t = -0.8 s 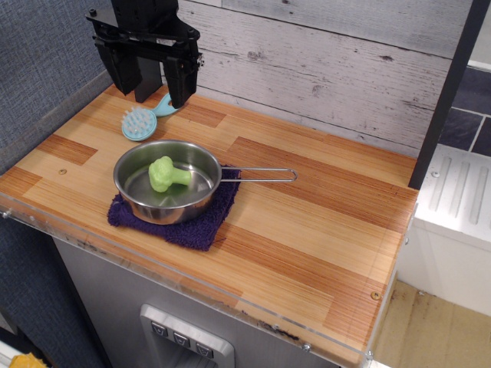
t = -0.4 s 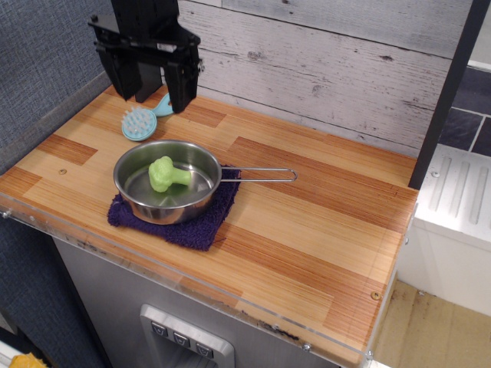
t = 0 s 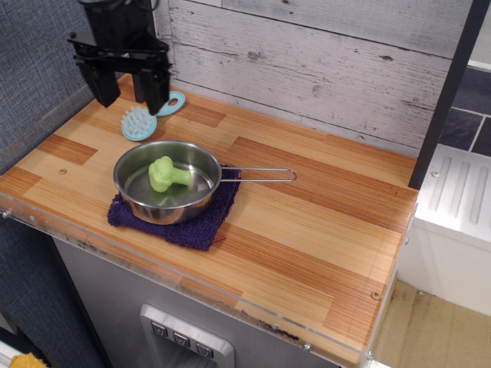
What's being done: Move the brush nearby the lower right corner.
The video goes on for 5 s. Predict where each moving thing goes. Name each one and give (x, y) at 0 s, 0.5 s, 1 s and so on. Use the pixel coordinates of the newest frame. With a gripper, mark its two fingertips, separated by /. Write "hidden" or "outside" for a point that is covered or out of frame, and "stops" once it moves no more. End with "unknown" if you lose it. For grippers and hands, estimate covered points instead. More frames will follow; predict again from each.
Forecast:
light blue brush: (150, 117) (154, 115) (159, 113) (162, 101) (159, 52) (232, 107) (301, 217) (300, 249) (304, 271) (306, 278) (305, 278)
black robot gripper: (108, 104)/(155, 114) (120, 112)/(163, 120) (129, 121)/(168, 128) (134, 120)/(168, 127) (129, 72)/(166, 80) (195, 140)/(233, 148) (258, 241)/(299, 258) (259, 271)/(300, 289) (255, 279)/(308, 302) (233, 190)/(297, 212) (186, 125)/(243, 144)

